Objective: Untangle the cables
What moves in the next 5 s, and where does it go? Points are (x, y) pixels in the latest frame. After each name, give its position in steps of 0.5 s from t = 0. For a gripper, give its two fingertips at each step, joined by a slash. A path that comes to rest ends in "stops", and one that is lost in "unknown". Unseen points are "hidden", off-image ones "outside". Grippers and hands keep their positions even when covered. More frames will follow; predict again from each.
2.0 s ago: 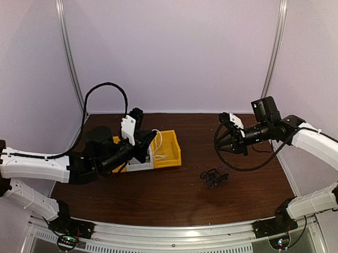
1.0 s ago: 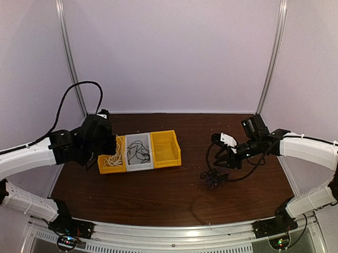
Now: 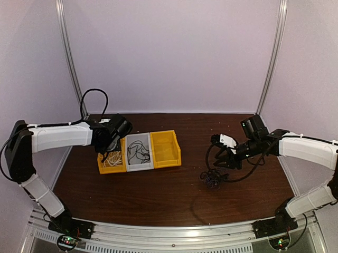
robot's left gripper: (107, 144)/(107, 144) (110, 147)/(110, 147) (122, 145)/(122, 145) (114, 152)/(114, 152) (111, 151)/(118, 150) (107, 146)/(117, 144) (110, 135)/(119, 134) (136, 131)/(143, 134) (158, 155)/(170, 165) (156, 154)/(170, 161) (155, 154)/(170, 160)
robot's right gripper: (215, 164)/(216, 158) (215, 165)/(216, 158) (215, 165)/(216, 159) (215, 165)/(216, 159) (215, 166)/(216, 159) (215, 166)/(216, 159) (215, 166)/(216, 159) (220, 163)/(221, 157) (215, 176)/(216, 169) (213, 175)/(214, 169) (212, 176)/(213, 173)

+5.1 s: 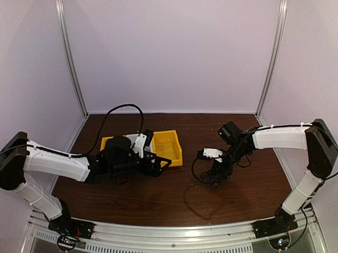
flat black cable: (213, 178) (209, 180) (204, 181) (204, 175) (212, 142) (226, 111) (237, 100) (250, 93) (262, 85) (231, 104) (226, 115)
thin purple cable: (213, 180) (203, 186) (192, 193) (190, 193) (193, 195) (194, 197) (194, 195) (193, 194) (193, 192) (191, 191) (190, 191)
robot's left gripper: (156, 156)/(171, 162) (168, 155)/(178, 165) (195, 154)/(204, 167) (212, 164)/(217, 172) (208, 176)/(211, 179) (204, 181)/(207, 183) (199, 182)/(203, 185) (196, 183)/(200, 186) (191, 183)/(197, 188) (187, 170)/(198, 179) (191, 155)/(201, 165)
robot's right gripper: (212, 174)/(212, 173) (209, 159)/(209, 158) (210, 155)/(210, 155) (212, 145)/(212, 144) (232, 79)/(232, 79) (253, 30)/(253, 29) (263, 14)/(263, 13) (276, 4)/(277, 4) (271, 21)/(271, 21) (253, 50)/(253, 50) (239, 64)/(239, 64)

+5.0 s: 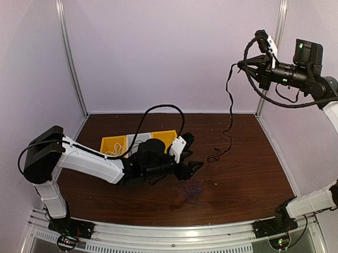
flat black cable: (226, 116) (226, 117) (224, 117) (219, 120) (213, 120) (195, 134) (188, 104) (173, 105) (155, 116) (142, 123) (138, 116)
robot's left gripper: (193, 153)/(203, 164) (215, 141)/(224, 149) (217, 132)/(223, 137) (214, 135)/(215, 135) (204, 125)/(204, 125) (201, 102)/(201, 102) (189, 69)/(189, 69) (153, 65)/(153, 65) (140, 83)/(140, 83) (134, 92)/(134, 92) (129, 80)/(129, 80)
robot's right gripper: (239, 65)/(239, 64) (236, 70)/(237, 70) (236, 71)/(236, 71) (236, 72)/(236, 72) (237, 75)/(238, 74) (239, 92)/(241, 88) (231, 120)/(234, 116) (228, 133)/(230, 129) (228, 137)/(230, 133) stops

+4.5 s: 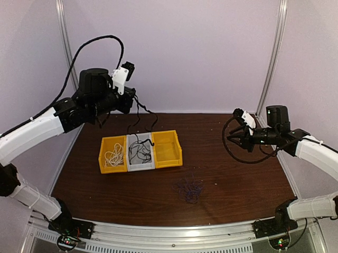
flat black cable: (143, 124) (138, 116) (138, 118) (142, 130) (137, 138) (150, 138) (151, 145) (146, 145) (143, 144) (139, 143) (135, 143)
robot's left gripper: (134, 92)/(134, 92) (130, 81)/(130, 81) (130, 82)/(130, 82) (132, 97)/(132, 97) (132, 109)/(132, 109) (150, 113)/(150, 113) (148, 125)/(148, 125) (142, 124)/(142, 124) (135, 128)/(135, 128) (122, 121)/(122, 121) (120, 116)/(120, 116)

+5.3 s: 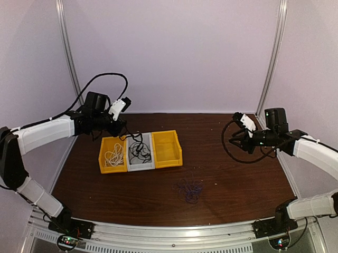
flat black cable: (136, 144) (140, 147) (140, 148) (141, 149) (141, 150) (140, 149) (140, 149) (140, 150) (140, 151) (139, 151) (137, 148)
robot's left gripper: (126, 124)/(126, 124) (140, 130)/(140, 130) (136, 136)/(136, 136) (139, 142)/(139, 142) (138, 145)/(138, 145) (131, 141)/(139, 143) (127, 136)/(136, 138) (138, 143)/(142, 144) (142, 147)/(142, 147) (140, 150)/(145, 150) (128, 134)/(138, 137)

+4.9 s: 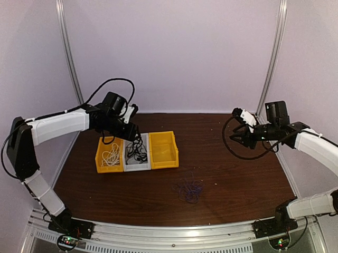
thin purple cable: (190, 191) (190, 191) (190, 191) (189, 191) (191, 183) (193, 170) (195, 158) (199, 143) (201, 136) (208, 141) (220, 152)
robot's left gripper: (130, 134)/(140, 137) (101, 123)/(120, 127) (108, 117)/(124, 121) (112, 117)/(124, 122) (136, 124)/(144, 133) (167, 151)/(175, 164) (184, 167)/(186, 169) (178, 176)/(179, 176) (171, 184)/(172, 184) (171, 168)/(173, 169) (190, 165)/(195, 171)
robot's right gripper: (230, 138)/(233, 132) (211, 162)/(212, 155) (195, 170)/(195, 163) (190, 178)/(190, 177) (192, 165)/(192, 165) (196, 146)/(196, 146) (199, 138)/(199, 138) (230, 74)/(230, 74) (244, 52)/(244, 52) (235, 70)/(235, 70) (248, 101)/(248, 101)

